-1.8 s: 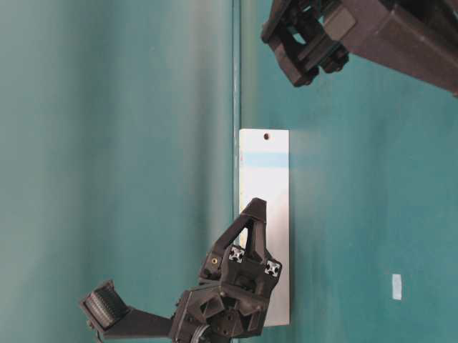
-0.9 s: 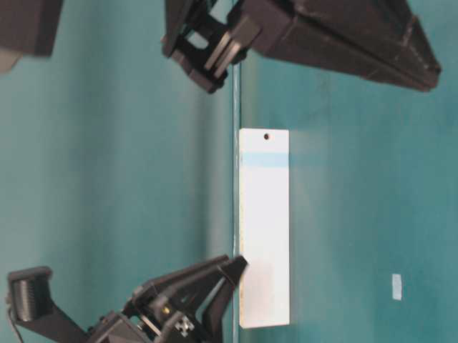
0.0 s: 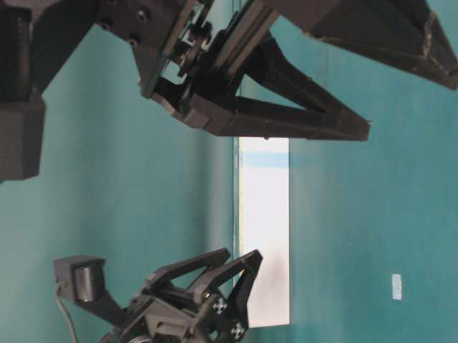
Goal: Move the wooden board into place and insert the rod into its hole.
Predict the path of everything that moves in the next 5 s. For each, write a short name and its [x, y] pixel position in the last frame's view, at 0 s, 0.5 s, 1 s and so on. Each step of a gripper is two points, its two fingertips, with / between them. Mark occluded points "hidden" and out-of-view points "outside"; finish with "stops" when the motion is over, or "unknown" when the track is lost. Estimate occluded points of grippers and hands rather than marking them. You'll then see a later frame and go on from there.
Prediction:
white wooden board with blue tape: [264, 228] [264, 228] [263, 227] [250, 221] [234, 201] [274, 177] [330, 153] [343, 148] [354, 145] [359, 145] [363, 145]
left gripper: [260, 252]/[228, 250] [281, 244]/[247, 244] [282, 245]/[258, 245] [270, 241]/[255, 242] [258, 225]/[243, 228] [304, 207]/[286, 212] [363, 188]/[342, 194] [377, 182]/[355, 189] [388, 178]/[366, 185] [393, 181]/[370, 188] [398, 187]/[371, 193]
right gripper: [457, 80]/[369, 131] [456, 70]/[367, 123] [455, 67]/[366, 121] [454, 63]/[366, 118] [454, 61]/[366, 116] [454, 63]/[366, 117] [454, 66]/[366, 119] [454, 66]/[366, 119] [454, 66]/[366, 119] [452, 69]/[364, 122] [449, 74]/[361, 127]

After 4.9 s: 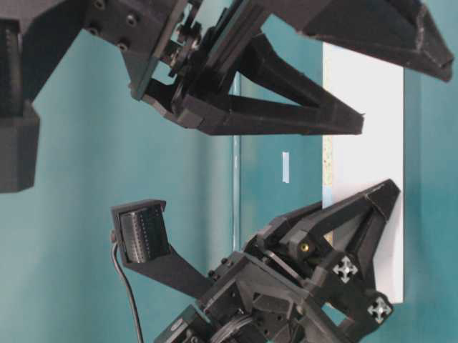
left gripper: [396, 184]/[372, 190] [405, 205]/[363, 208] [414, 226]/[353, 226] [399, 242]/[346, 238] [393, 252]/[341, 248] [396, 259]/[343, 253] [402, 259]/[348, 253] [403, 258]/[348, 253] [405, 257]/[349, 251] stops
right gripper: [451, 72]/[362, 125] [442, 86]/[354, 135] [433, 99]/[346, 145] outside outside outside outside outside outside outside outside

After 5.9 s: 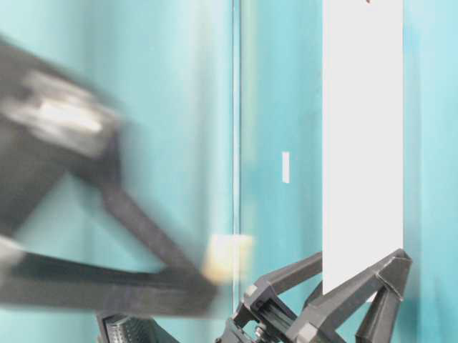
white wooden board with blue tape: [363, 145] [363, 145] [363, 145] [365, 145] [365, 144] [355, 144] [352, 144] stops
small wooden rod: [223, 266] [141, 204] [82, 142] [130, 75] [174, 35] hidden [271, 43] [295, 45] [306, 49] [306, 52] [307, 46]
left gripper: [408, 253]/[350, 247] [406, 246]/[350, 241] [402, 236]/[353, 233] [396, 217]/[370, 220] [400, 213]/[376, 217] [388, 211]/[366, 216] [385, 210]/[364, 215] stops
right gripper: [213, 302]/[208, 286] [125, 235]/[128, 221] [62, 168]/[72, 155] [110, 95]/[119, 84] [154, 51]/[164, 40] [185, 9]/[192, 7] [241, 44]/[250, 38] [277, 59]/[287, 51] [289, 64]/[299, 56] [288, 67]/[298, 58] [287, 56]/[297, 48]

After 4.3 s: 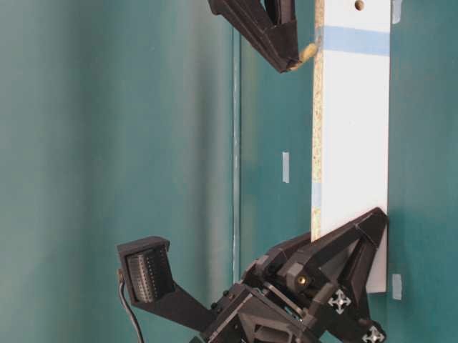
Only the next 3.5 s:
small wooden rod: [303, 56] [308, 47] [308, 45] [312, 44] stops
left gripper: [384, 211]/[362, 216] [384, 211]/[362, 216] [383, 211]/[362, 216] [383, 211]/[361, 216] [382, 211]/[361, 216] [382, 212]/[360, 217] [381, 212]/[360, 217] [366, 228]/[335, 226]
right gripper: [286, 71]/[296, 63] [290, 61]/[300, 52] [290, 50]/[300, 42] [299, 39]/[308, 32] [308, 28]/[316, 21] outside [263, 5]/[268, 0] [249, 7]/[255, 2]

